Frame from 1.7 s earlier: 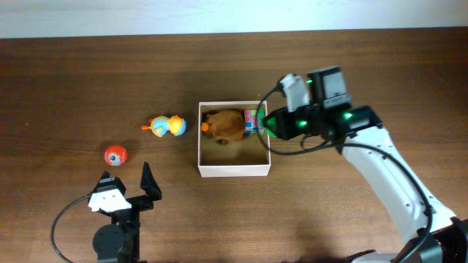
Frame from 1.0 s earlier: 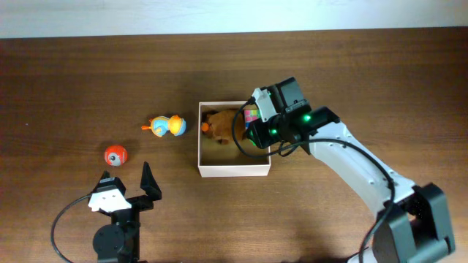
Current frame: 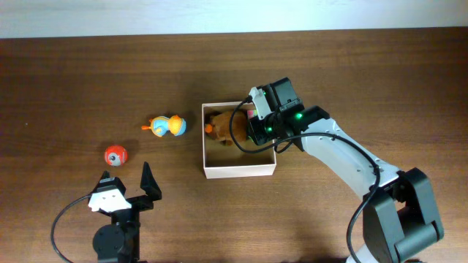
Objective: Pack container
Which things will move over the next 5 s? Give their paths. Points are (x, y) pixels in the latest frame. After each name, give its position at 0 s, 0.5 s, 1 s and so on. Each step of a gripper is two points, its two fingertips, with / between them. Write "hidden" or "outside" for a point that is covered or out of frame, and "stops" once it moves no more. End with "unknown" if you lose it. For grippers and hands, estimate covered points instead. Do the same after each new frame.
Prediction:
green ridged round toy: (255, 134) hidden hidden hidden hidden (246, 153) stops
robot's left gripper: (109, 172)/(145, 163) (109, 172)/(145, 163) (109, 172)/(145, 163) (109, 172)/(145, 163) (109, 172)/(145, 163) (109, 172)/(145, 163) (109, 172)/(145, 163) (109, 172)/(145, 163) (109, 172)/(145, 163) (109, 172)/(145, 163) (118, 167)/(155, 164)
robot's right gripper: (247, 130)/(258, 125) (247, 132)/(257, 125) (250, 132)/(260, 125) (252, 135)/(263, 128) (253, 138)/(264, 130) (250, 137)/(265, 126) (238, 135)/(247, 127) (224, 145)/(232, 138) (229, 123)/(258, 109) (301, 102)/(335, 110) (307, 101)/(341, 111)

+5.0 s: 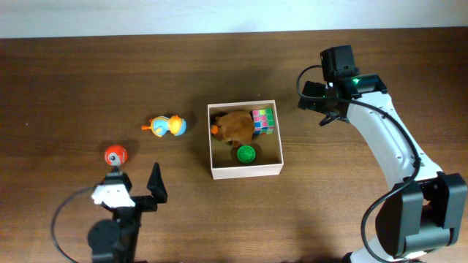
blue and orange duck toy: (166, 126) (166, 126) (166, 126) (166, 126) (166, 126) (166, 126) (166, 127) (165, 127) (166, 115) (183, 103) (224, 128)
robot's left gripper: (118, 167)/(155, 164) (110, 127)/(150, 121) (138, 122)/(170, 115) (141, 121)/(172, 115) (144, 117)/(177, 117) (145, 123)/(177, 122) (151, 129)/(182, 129) (165, 128)/(171, 127) (166, 111)/(168, 110) (185, 99)/(188, 100) (224, 118)/(226, 120)

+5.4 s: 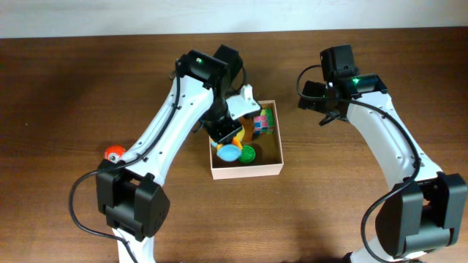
blue and orange duck toy: (227, 145) (230, 151) (230, 151) (230, 151) (229, 150) (229, 151) (231, 154) stops
robot's left gripper: (228, 140)/(229, 142) (232, 151)/(233, 153) (233, 149)/(234, 151) (231, 148)/(232, 150) (228, 147)/(229, 149) (228, 148)/(229, 151) (224, 141)/(232, 158) (222, 139)/(230, 154) (217, 93)/(230, 108) (141, 103)/(155, 104) (129, 135)/(146, 133)

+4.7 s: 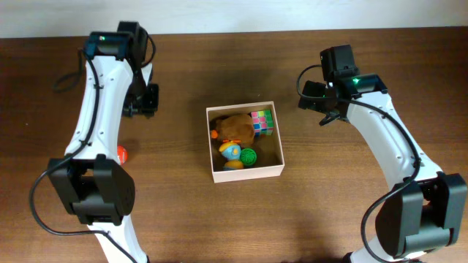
robot's left gripper: (135, 116)/(149, 117) (119, 138)/(136, 135) (116, 148)/(137, 141) (110, 146)/(136, 136) (112, 152)/(139, 142) (118, 149)/(128, 145) (122, 148)/(124, 147) (110, 155)/(135, 146) (109, 164)/(131, 156) (109, 172)/(130, 166) (115, 173)/(126, 169)

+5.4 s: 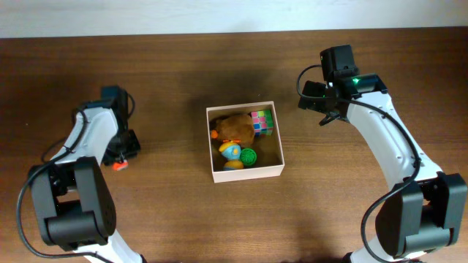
red ball with eye pattern: (119, 160) (125, 133) (178, 110) (248, 132) (265, 140) (261, 146) (263, 148) (266, 151) stops
robot's left gripper: (114, 163)/(125, 159) (118, 131)/(130, 127) (183, 108)/(194, 111) (245, 127)/(253, 136) (260, 138)/(268, 147) (257, 143)/(265, 154) (253, 140)/(269, 159) (252, 139)/(268, 157) (192, 103)/(216, 112) (137, 91)/(172, 91) (132, 91)/(168, 91)

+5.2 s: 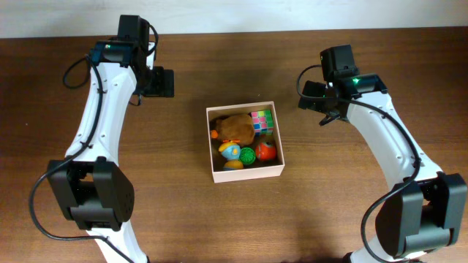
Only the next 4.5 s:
robot's left gripper: (132, 91)/(168, 91) (132, 91)/(168, 90) (78, 41)/(127, 35) (75, 85)/(123, 81) (94, 140)/(139, 138) (117, 157)/(159, 160) (128, 166)/(166, 169) stops

